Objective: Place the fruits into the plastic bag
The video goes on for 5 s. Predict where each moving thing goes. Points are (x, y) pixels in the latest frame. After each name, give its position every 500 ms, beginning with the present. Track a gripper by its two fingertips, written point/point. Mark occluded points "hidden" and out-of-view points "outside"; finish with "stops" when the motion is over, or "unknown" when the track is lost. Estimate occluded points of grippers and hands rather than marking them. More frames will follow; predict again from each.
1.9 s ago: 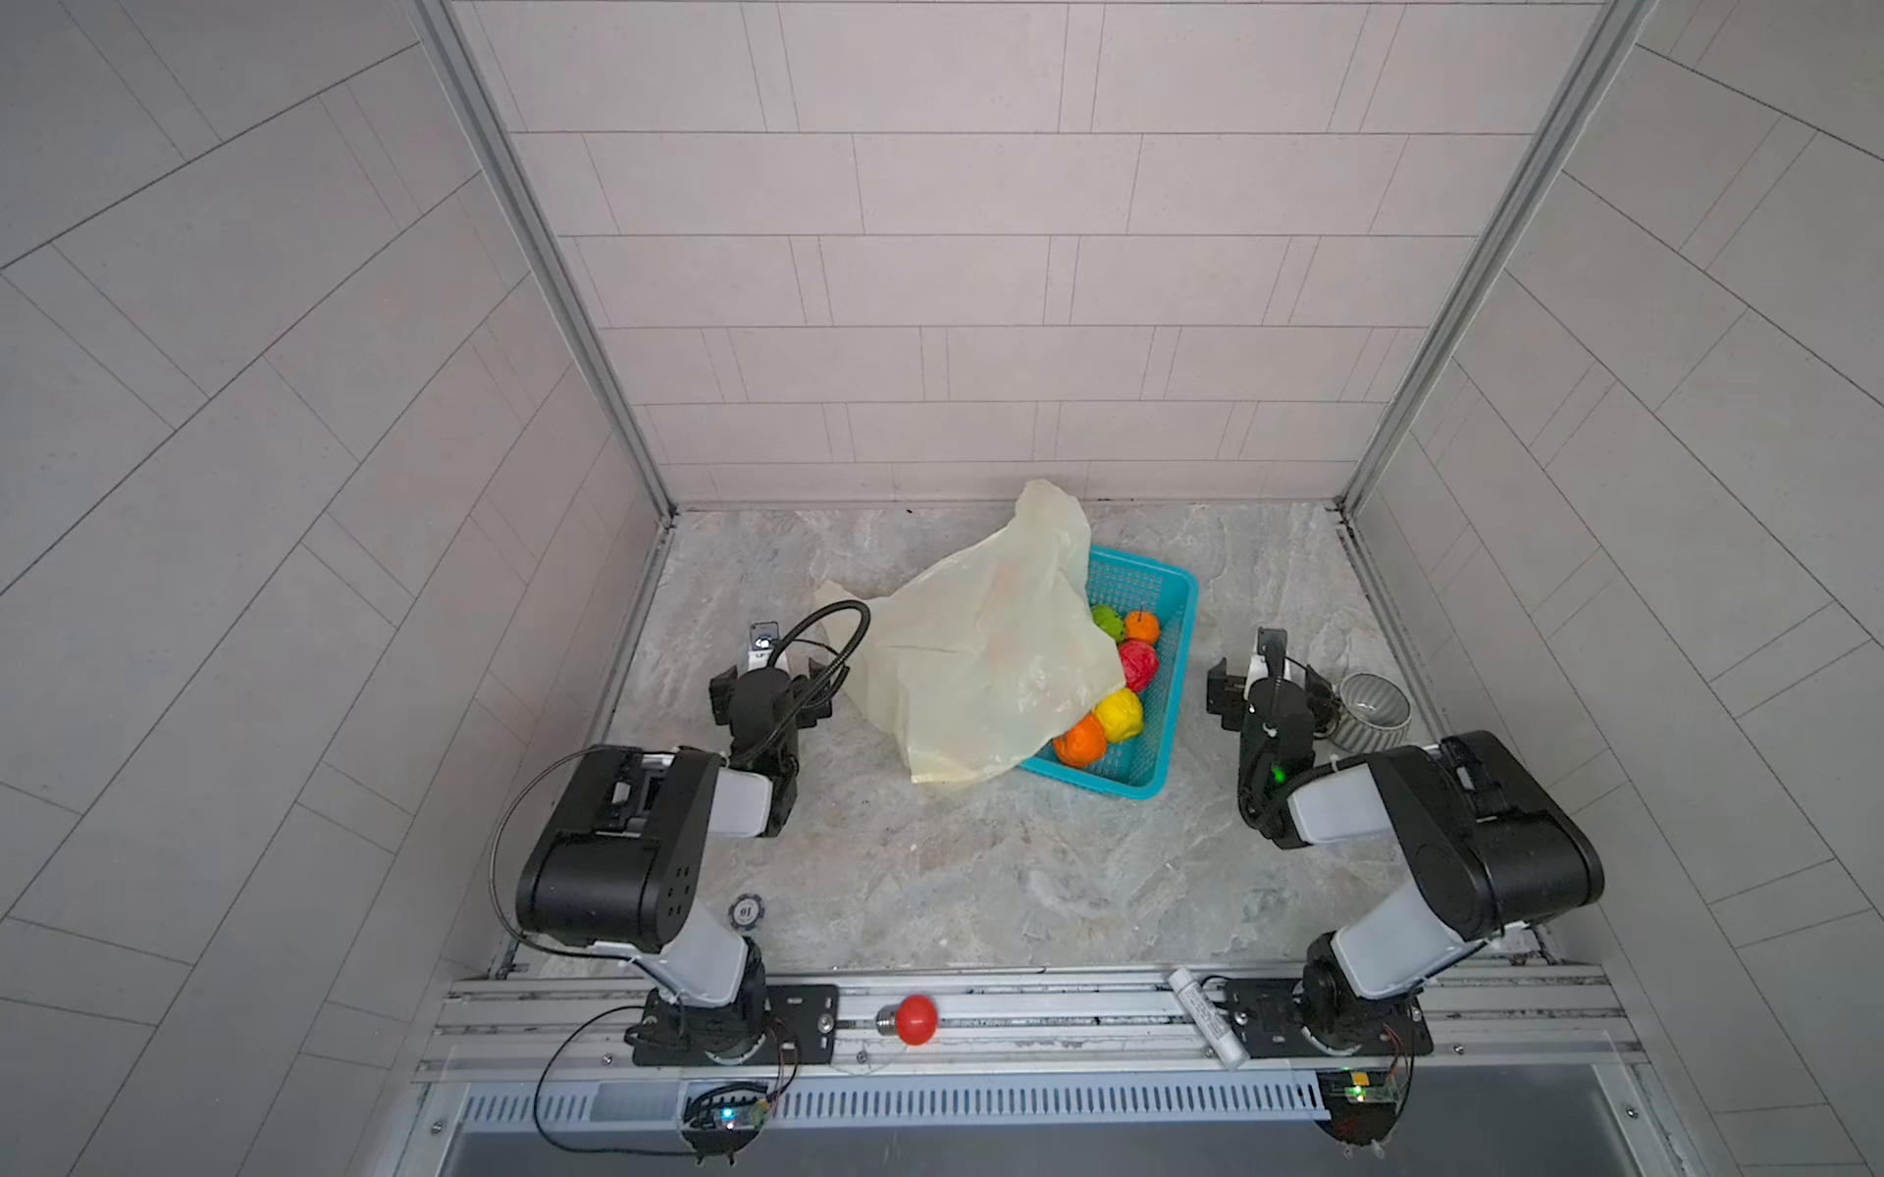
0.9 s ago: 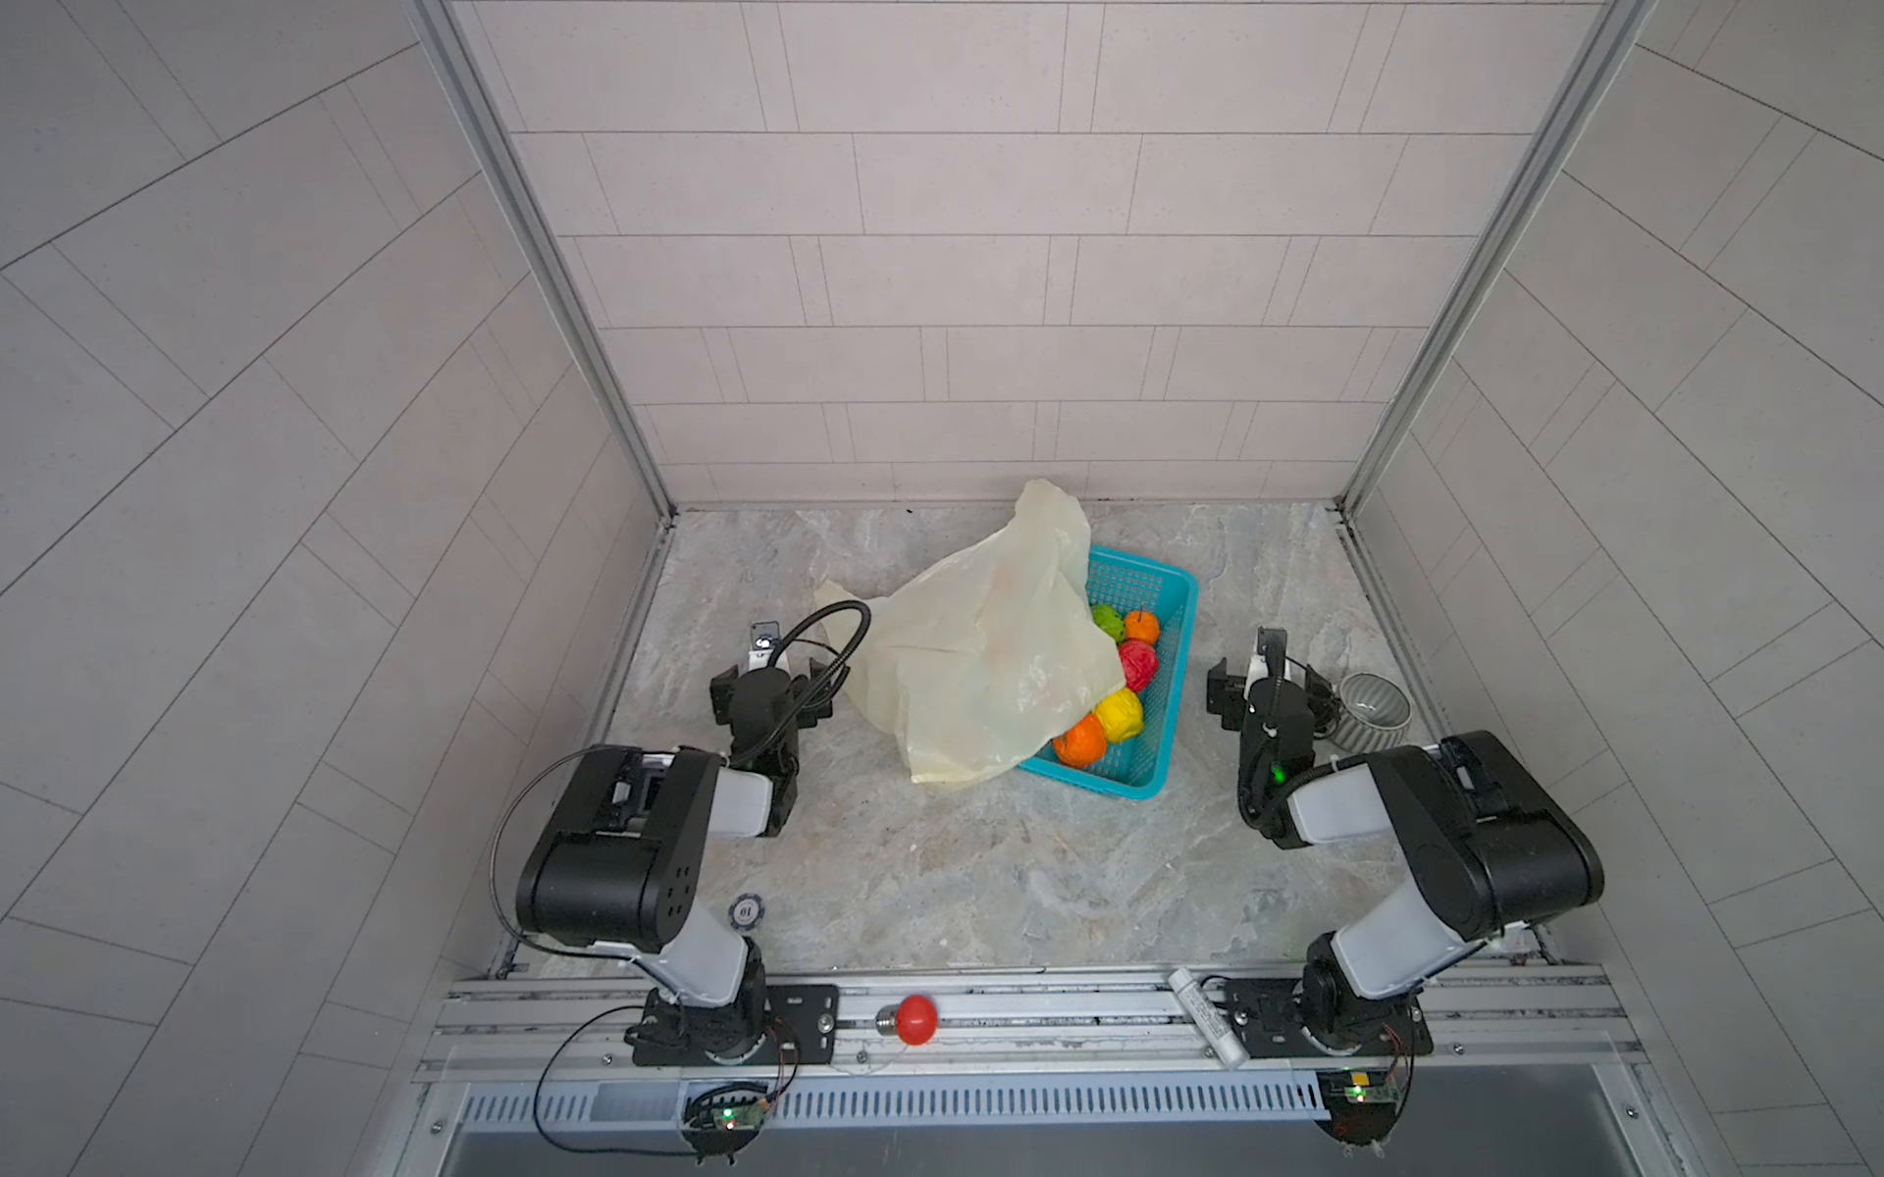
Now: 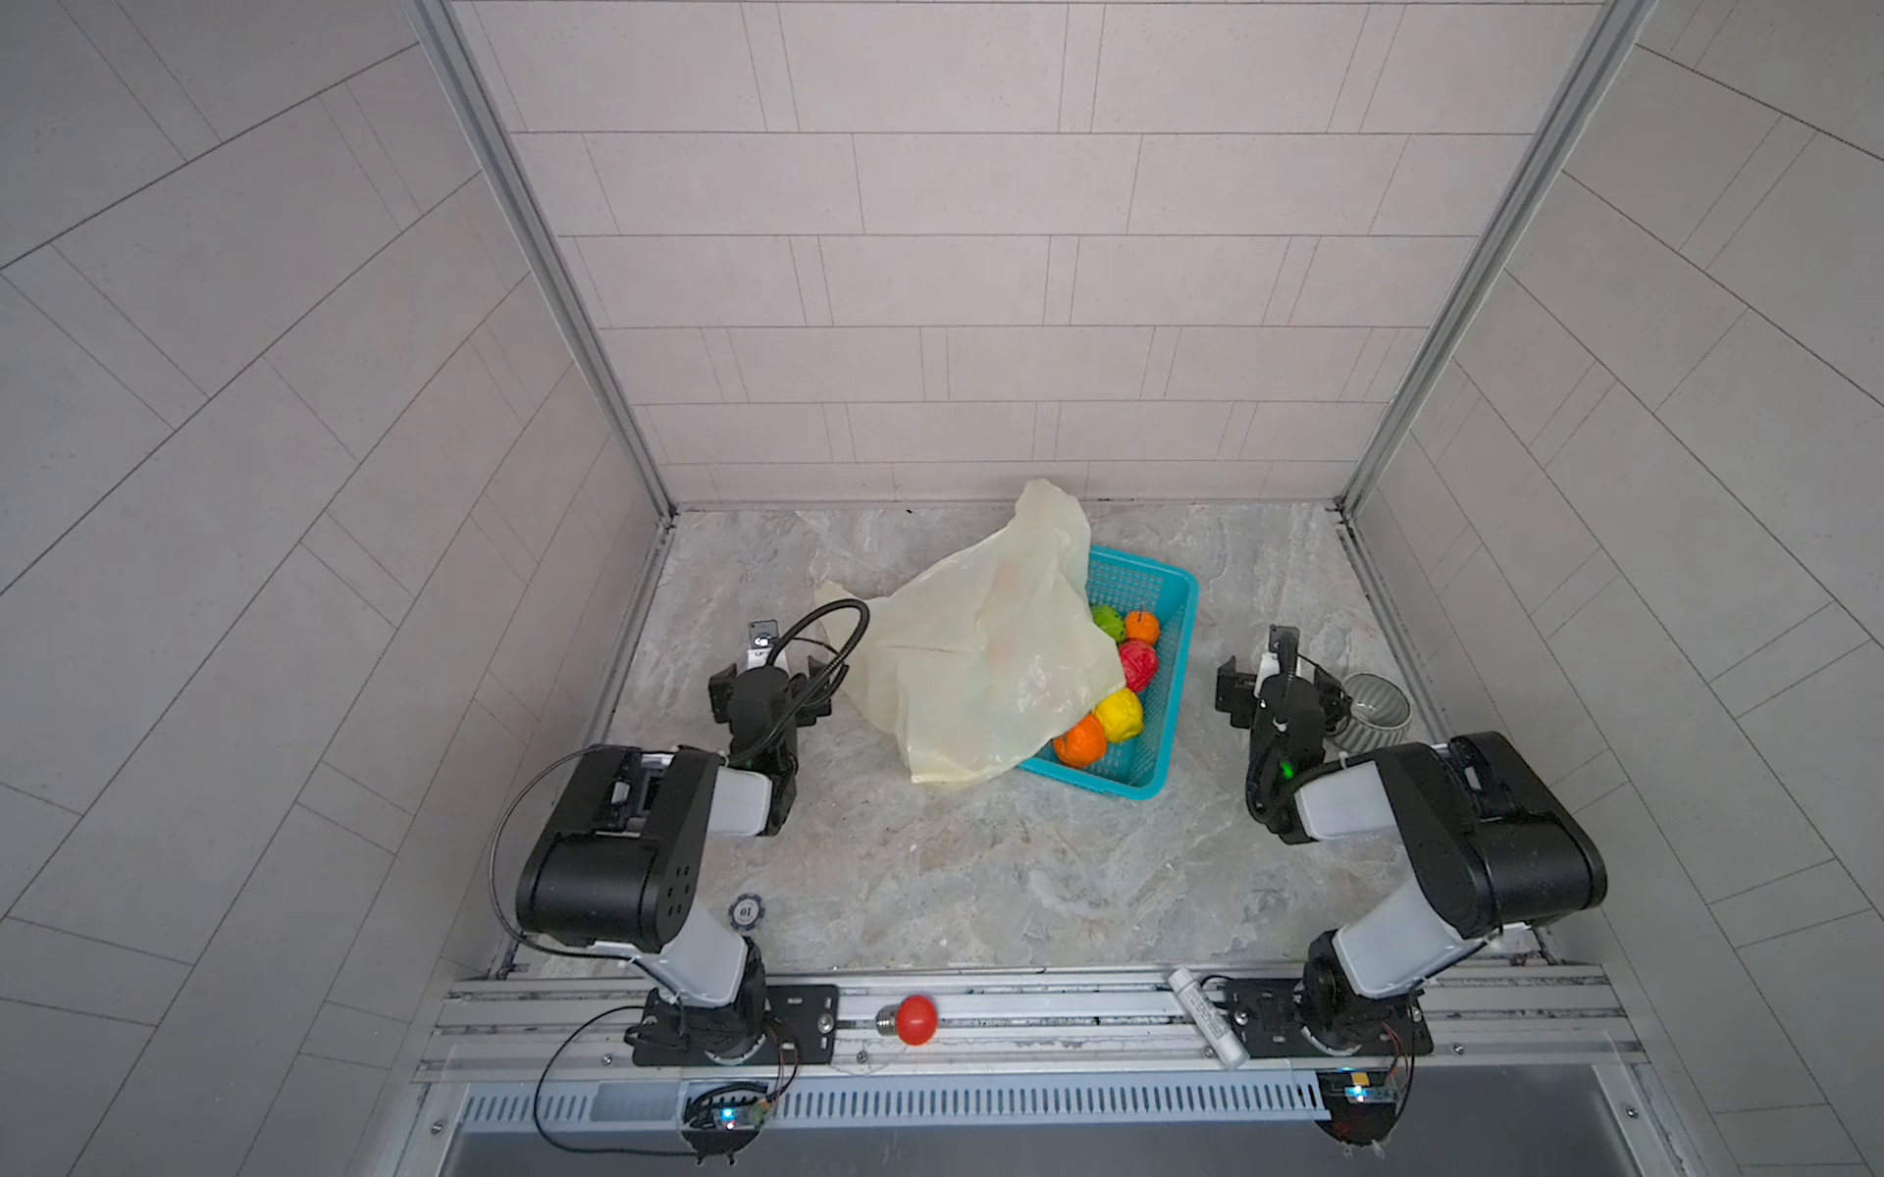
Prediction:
translucent cream plastic bag: (980, 647) (980, 647) (980, 647) (993, 647) (1004, 642) (983, 616) (1007, 616) (1051, 679) (1038, 716) (1024, 742) (1029, 752)
left gripper: (754, 683)/(789, 683) (770, 600)/(808, 608) (866, 580)/(886, 618) (895, 638)/(907, 659) (919, 661)/(924, 670) (900, 664)/(903, 670) (913, 669)/(916, 674) (921, 684)/(924, 690) (919, 691)/(922, 697) stops
right gripper: (1254, 683)/(1292, 683) (1213, 614)/(1237, 594) (1142, 700)/(1157, 671) (1151, 699)/(1164, 669) (1161, 695)/(1173, 665) (1168, 643)/(1169, 616) (1117, 622)/(1161, 579) (1085, 630)/(1108, 595) (1097, 687)/(1120, 663) (1115, 750)/(1151, 685) (1031, 776)/(1042, 757)

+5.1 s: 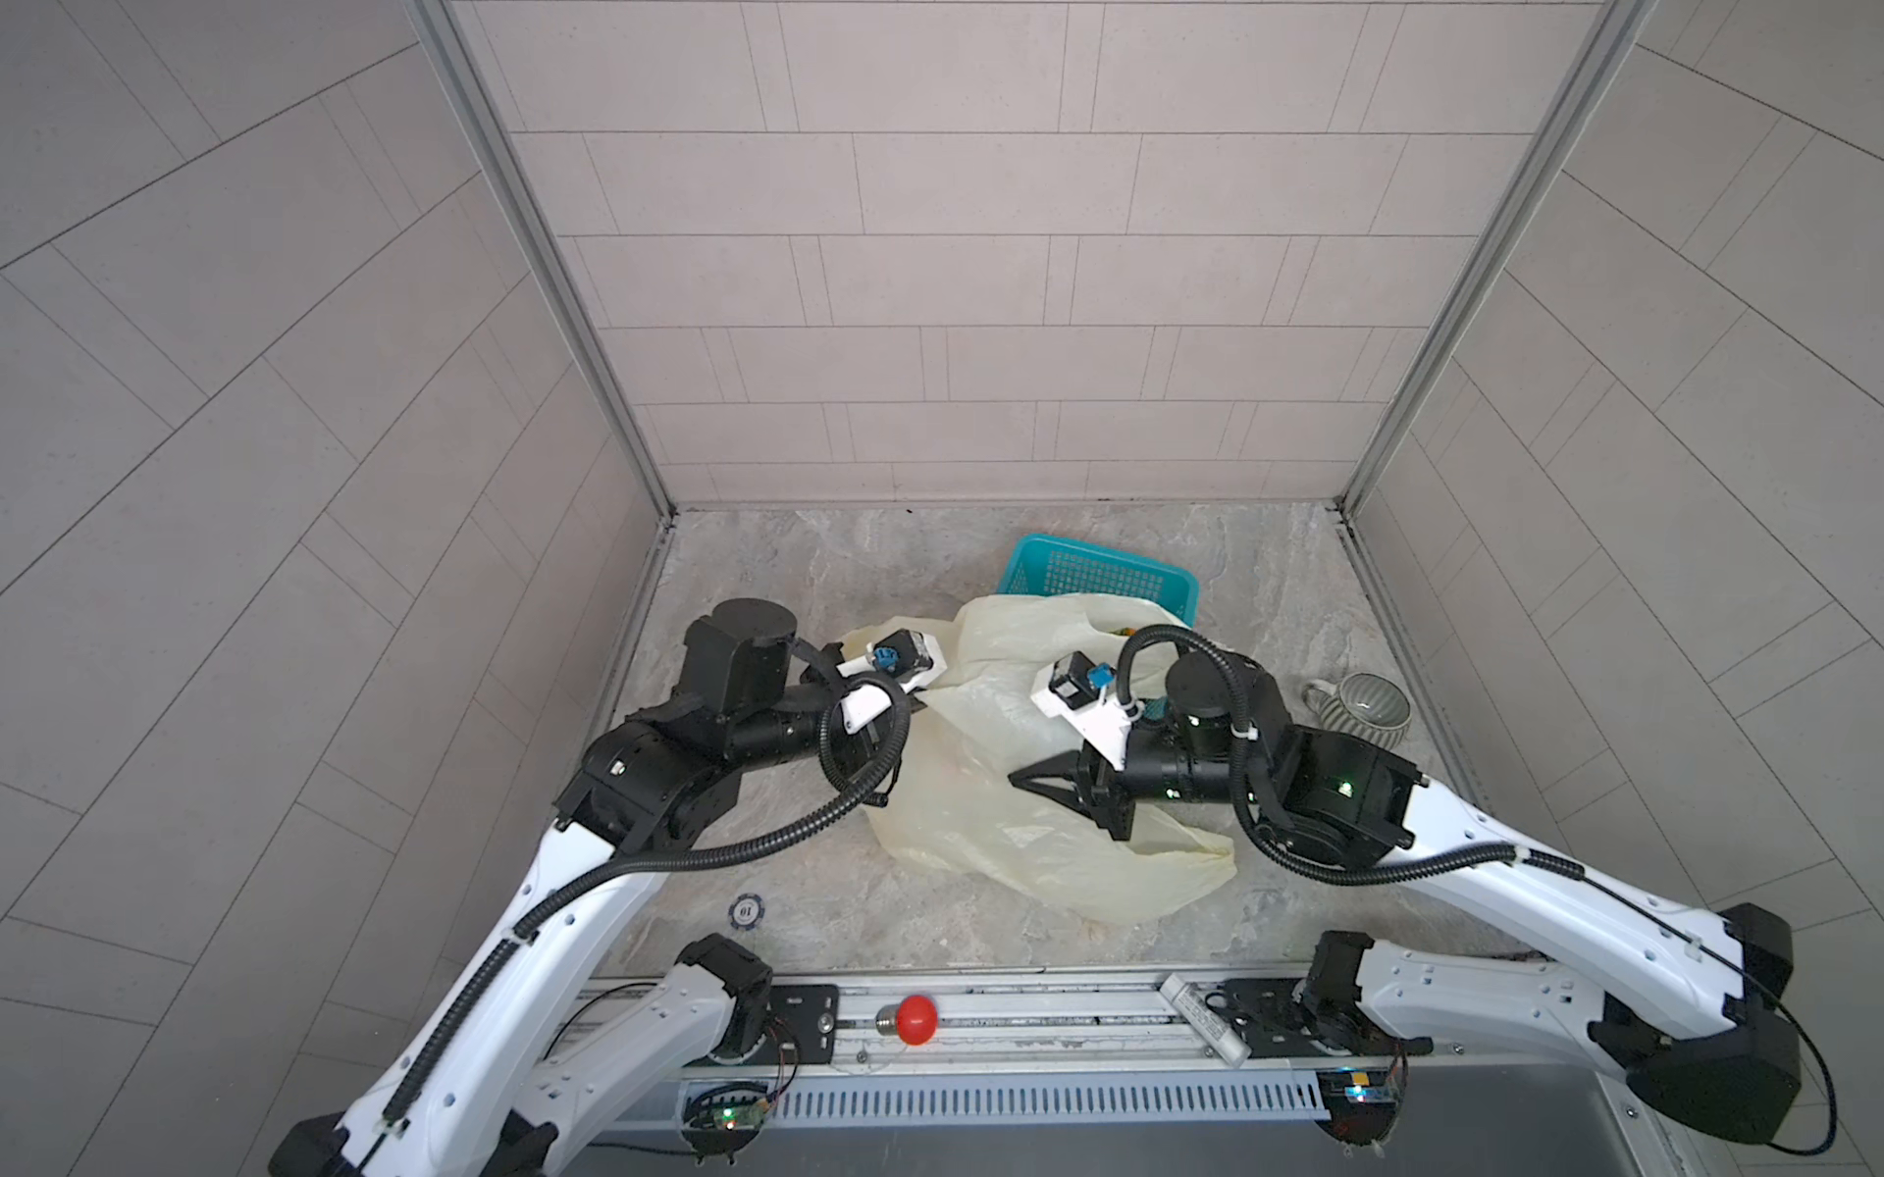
translucent cream plastic bag: (1030, 753) (1007, 742) (1026, 635) (1009, 578) (1005, 603) (985, 595) (993, 626) (981, 616) (957, 610) (908, 642) (919, 664)
left gripper: (921, 700)/(924, 706) (963, 683)/(966, 691) (959, 676)/(962, 685) (945, 659)/(948, 667) (954, 648)/(956, 658) (1020, 681)/(1020, 692) (1056, 661)/(1053, 677) (1049, 647)/(1050, 657) (974, 580)/(975, 589) (901, 598)/(904, 607) (902, 626)/(904, 635)
right gripper: (1010, 780)/(1013, 774) (998, 650)/(1001, 644) (989, 561)/(991, 552) (1004, 516)/(1007, 507) (1008, 502)/(1011, 493) (996, 484)/(999, 475) (990, 502)/(993, 493) (992, 516)/(997, 507) (977, 525)/(980, 516) (959, 519)/(971, 505) (1086, 566)/(1097, 551)

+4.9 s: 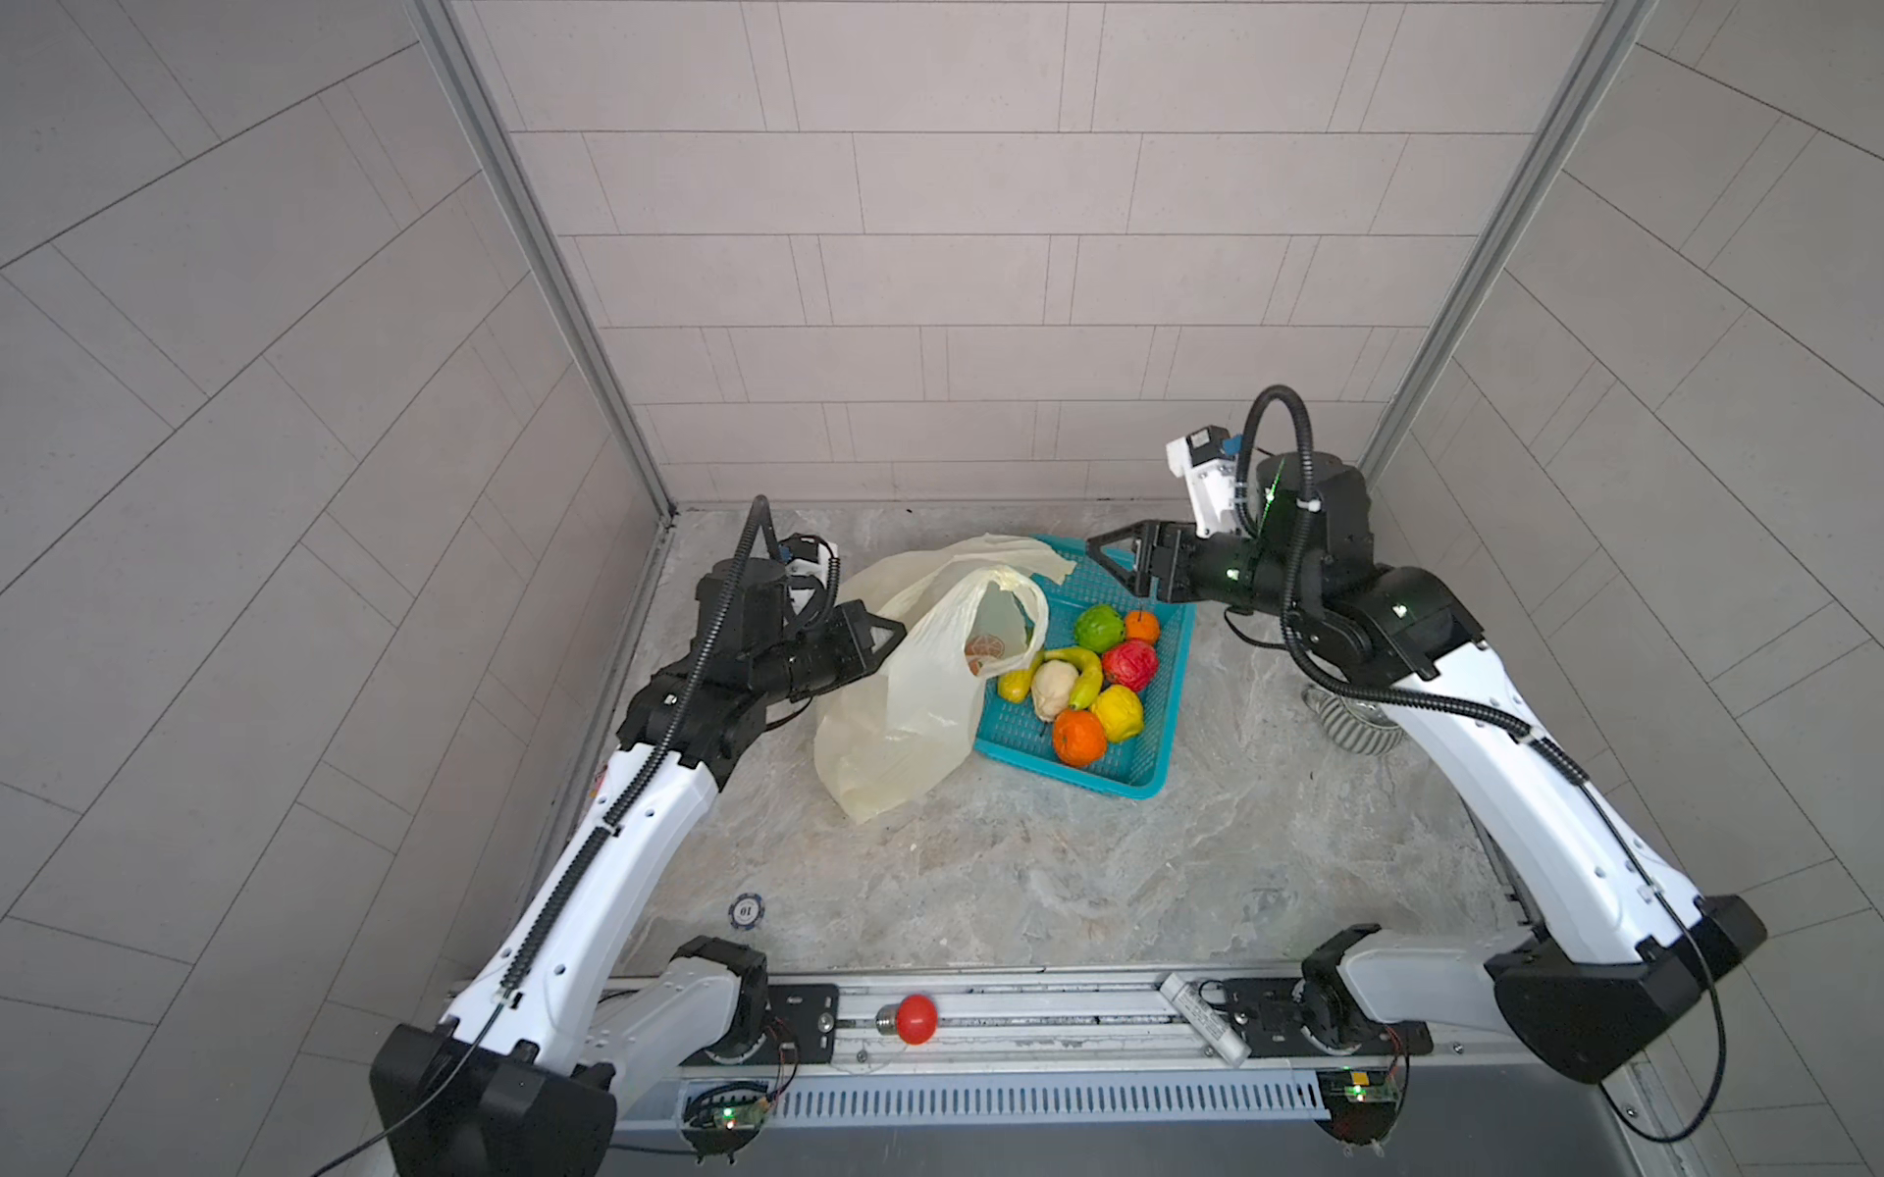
translucent cream plastic bag: (918, 665) (924, 656) (920, 662) (916, 668) (918, 668) (918, 668) (913, 671) (905, 668) (911, 681) (896, 715) (884, 729)
yellow banana: (1080, 674) (1080, 674) (1080, 674) (1080, 672) (1083, 645) (1138, 603) (1029, 621) (982, 644) (959, 619) hidden (913, 694)
left gripper: (901, 624)/(904, 633) (907, 639)/(907, 647) (904, 648)/(904, 656) (901, 656)/(901, 665) (901, 656)/(901, 665) (901, 659)/(901, 668) (901, 662)/(901, 671) (906, 677)/(906, 686) (917, 703)/(917, 711) stops
right gripper: (1086, 547)/(1098, 536) (1083, 686)/(1092, 653) (1074, 693)/(1089, 668) (1068, 699)/(1088, 681) (1097, 679)/(1115, 659) (1169, 647)/(1187, 629) (1069, 668)/(1087, 647) (1011, 681)/(1026, 658) (986, 650)/(1003, 631) (948, 702)/(963, 676) (948, 720)/(954, 682)

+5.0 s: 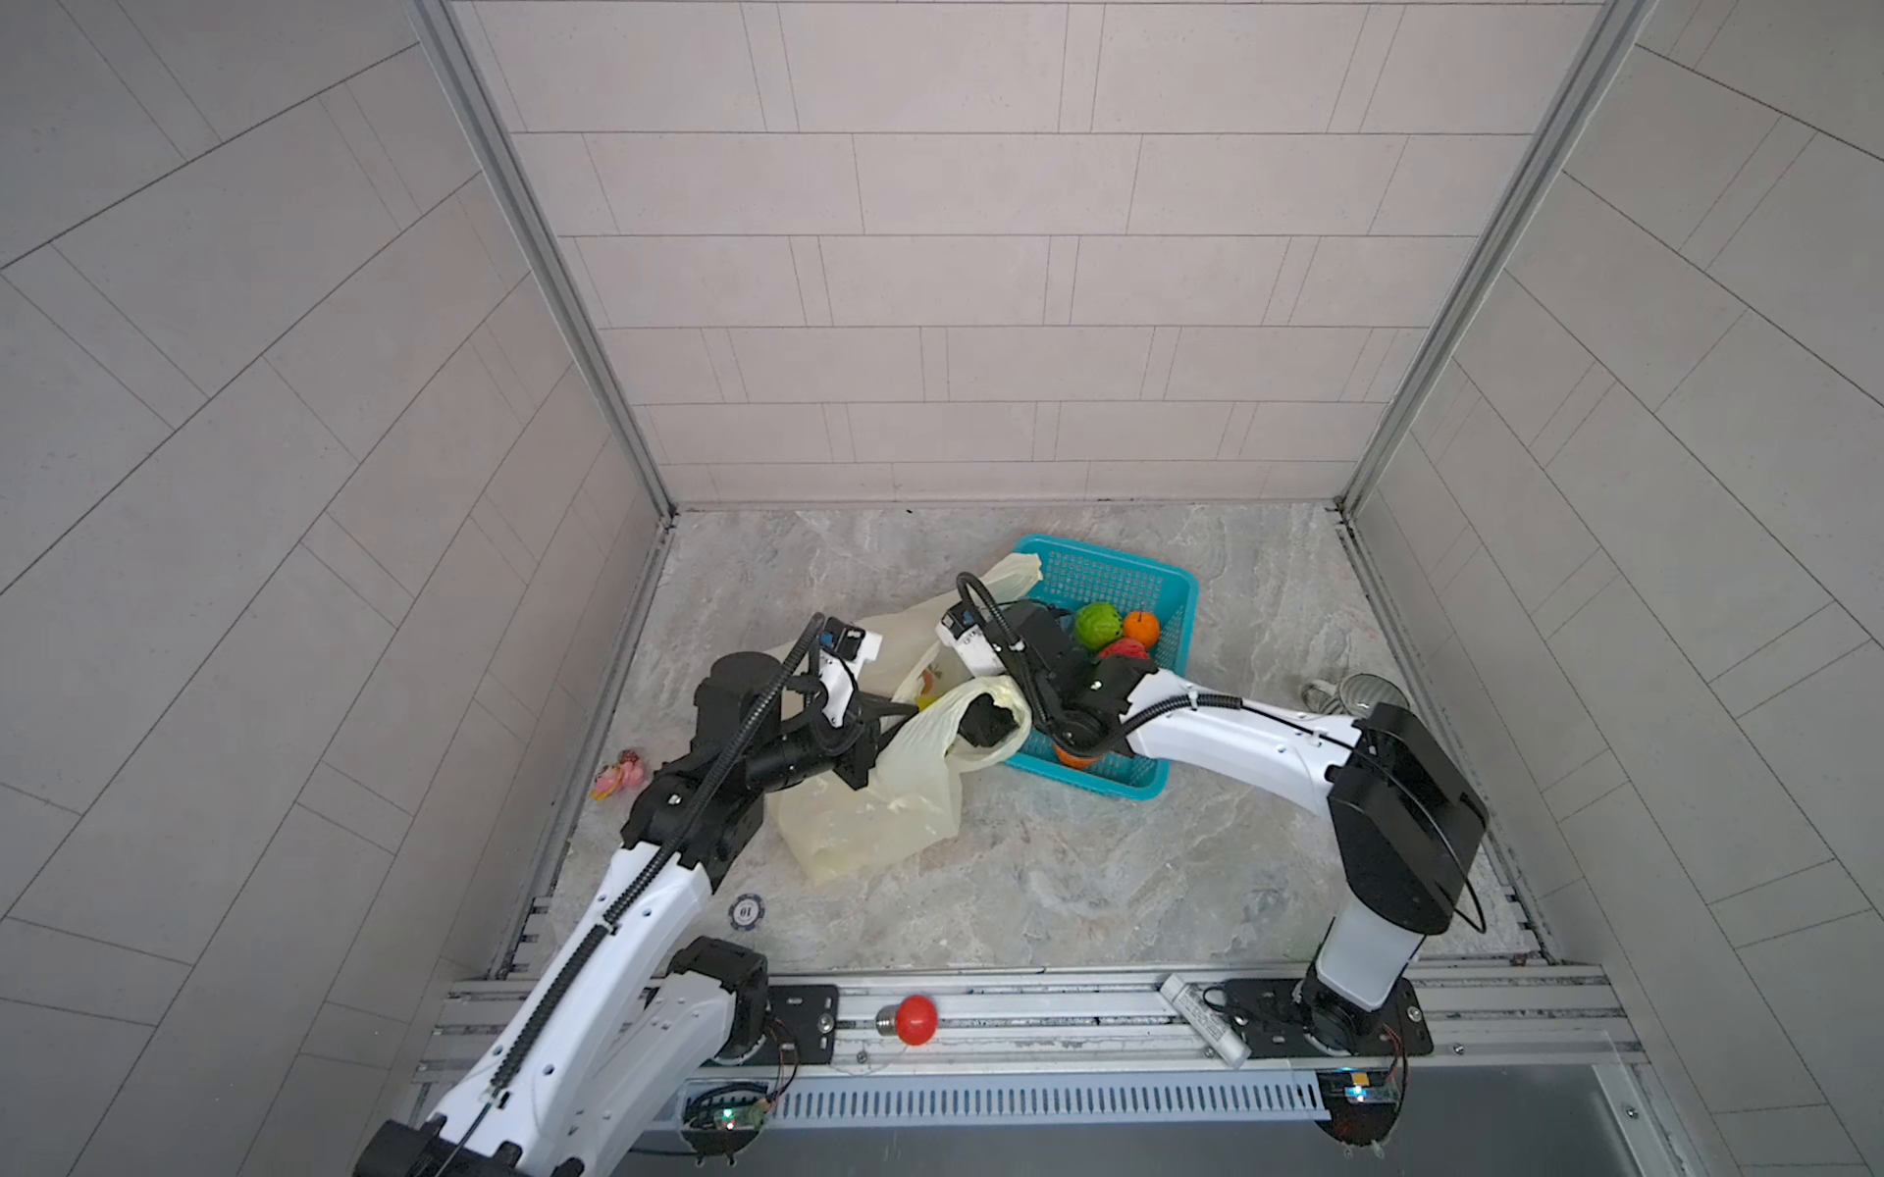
large orange: (1077, 739) (1077, 739) (1077, 739) (1077, 739) (1077, 739) (1070, 732) (1010, 690) (922, 698) hidden hidden hidden
left gripper: (915, 706)/(915, 715) (892, 727)/(892, 736) (880, 736)/(880, 744) (878, 735)/(878, 743) (883, 727)/(883, 736) stops
right gripper: (948, 721)/(954, 683) (985, 695)/(1009, 669) (1002, 733)/(1041, 710) (1049, 735)/(1093, 720) (1056, 752)/(1101, 735) (1050, 743)/(1090, 725) (992, 699)/(1023, 671) (904, 712)/(924, 676) (880, 726)/(891, 690) (929, 713)/(926, 679) (1009, 701)/(1009, 673)

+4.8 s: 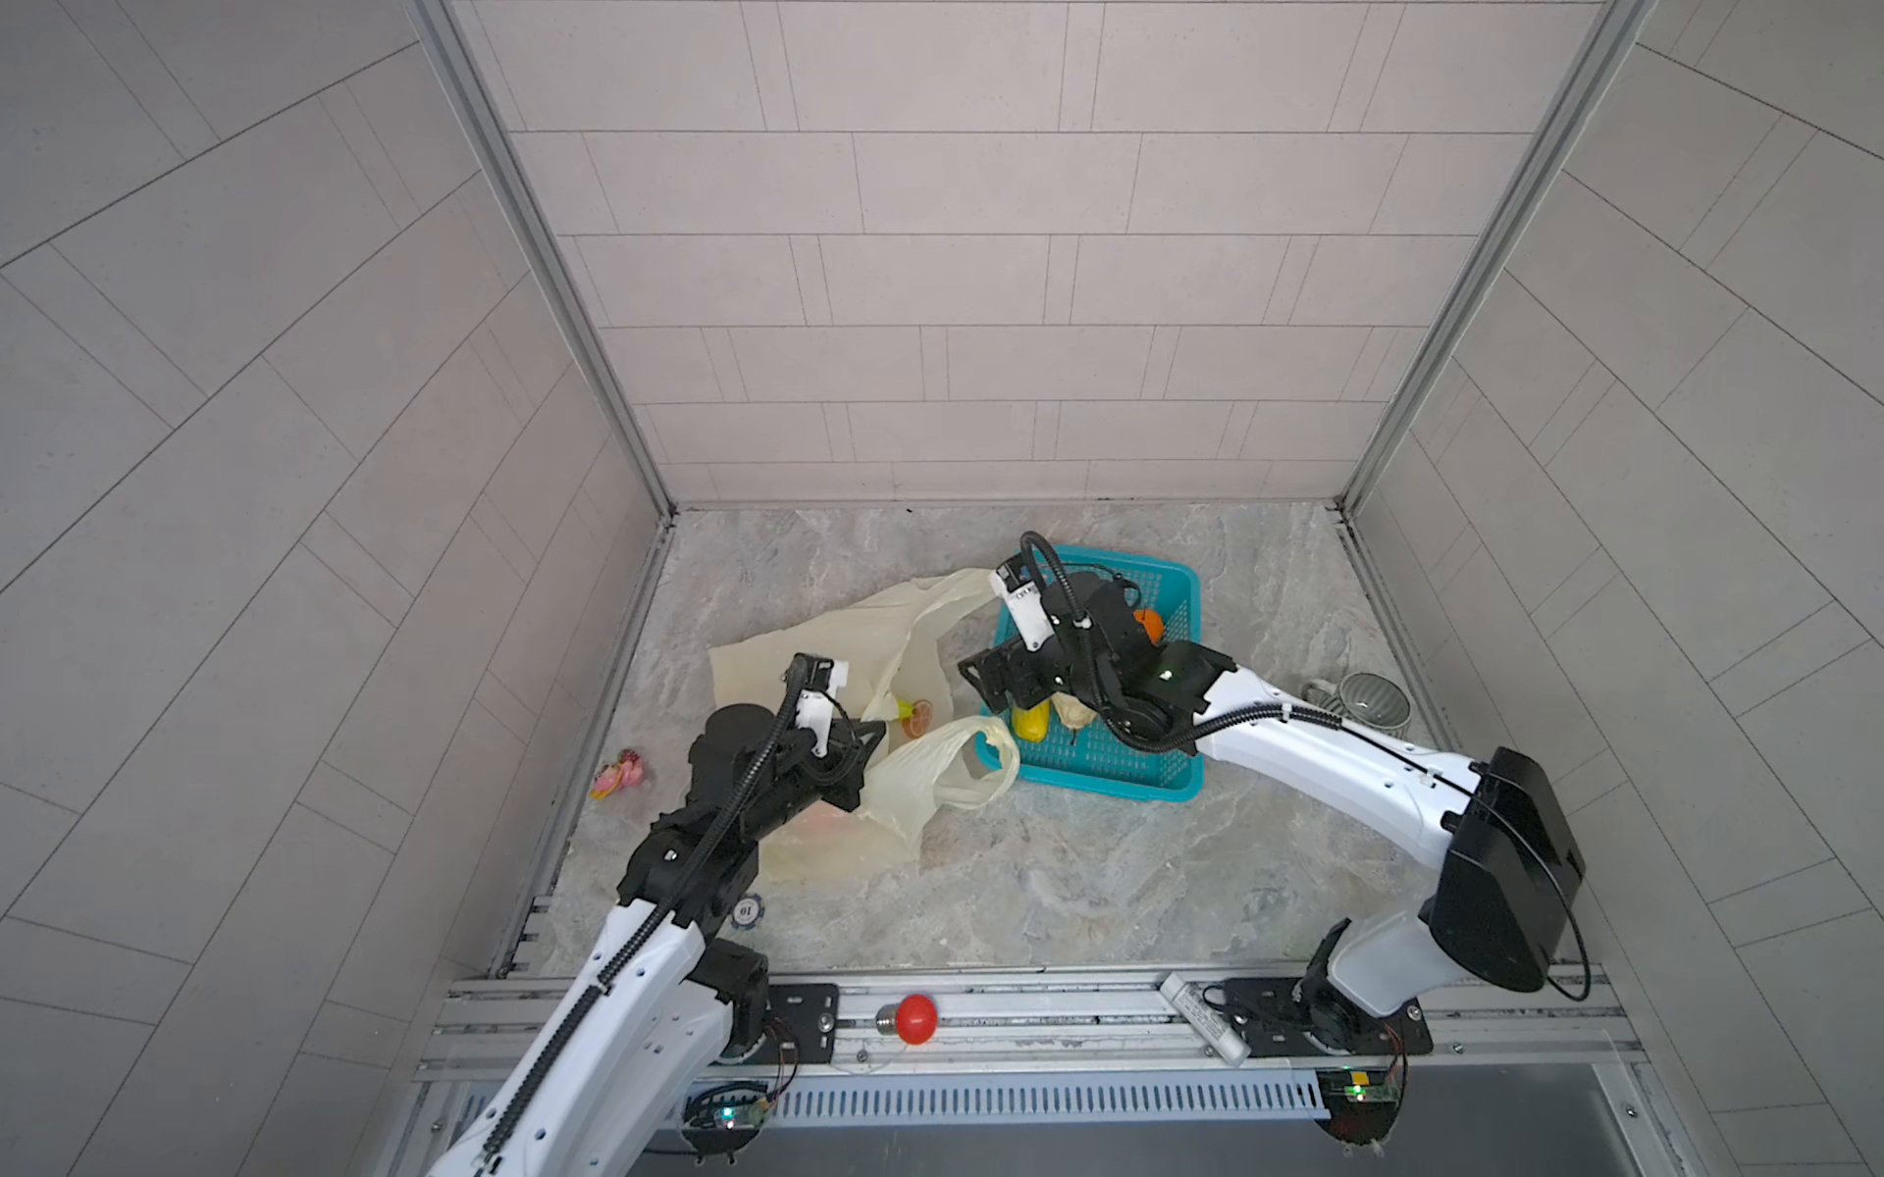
round yellow lemon: hidden (1130, 718) (1130, 718) (1115, 697) (1099, 676) (1051, 662) (898, 686) hidden (889, 706) stops
right gripper: (974, 697)/(960, 665) (1080, 707)/(1109, 690) (1101, 730)/(1151, 715) (1088, 713)/(1127, 689) (1076, 696)/(1103, 662) (1027, 674)/(1054, 641) (883, 703)/(904, 668) (873, 720)/(884, 685) (942, 707)/(932, 677) (1042, 694)/(1039, 657) (1064, 697)/(1069, 660)

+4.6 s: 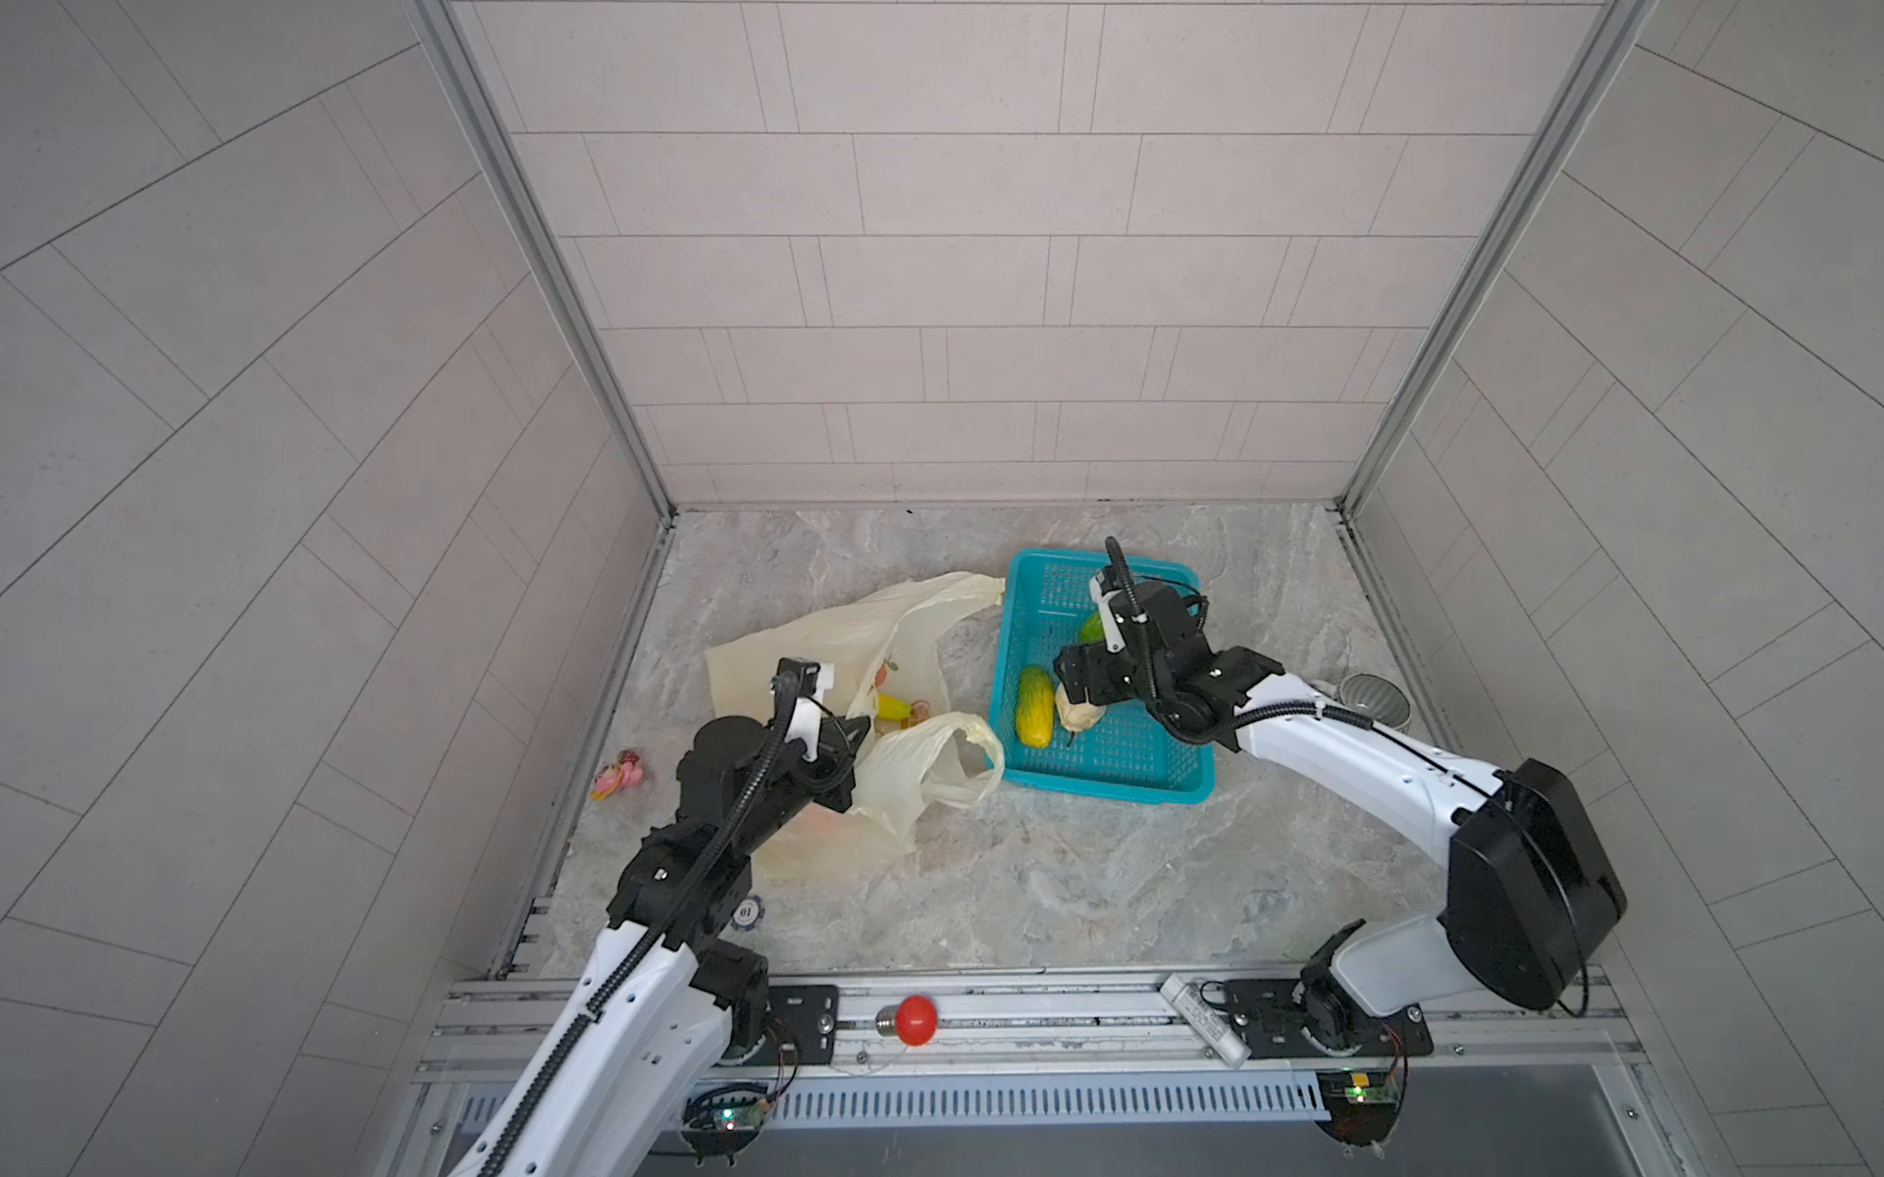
beige pear: (1077, 700) (1078, 699) (1079, 698) (1077, 692) (1033, 655) (917, 680) (892, 680) stops
right gripper: (1063, 691)/(1063, 653) (1065, 699)/(1070, 662) (1067, 706)/(1077, 670) (1065, 706)/(1080, 671) (1017, 665)/(1039, 634) (902, 695)/(921, 659) (877, 700)/(874, 657) (916, 692)/(908, 667) (1021, 681)/(1012, 655) (1028, 700)/(1036, 670) (1024, 715)/(1046, 683)

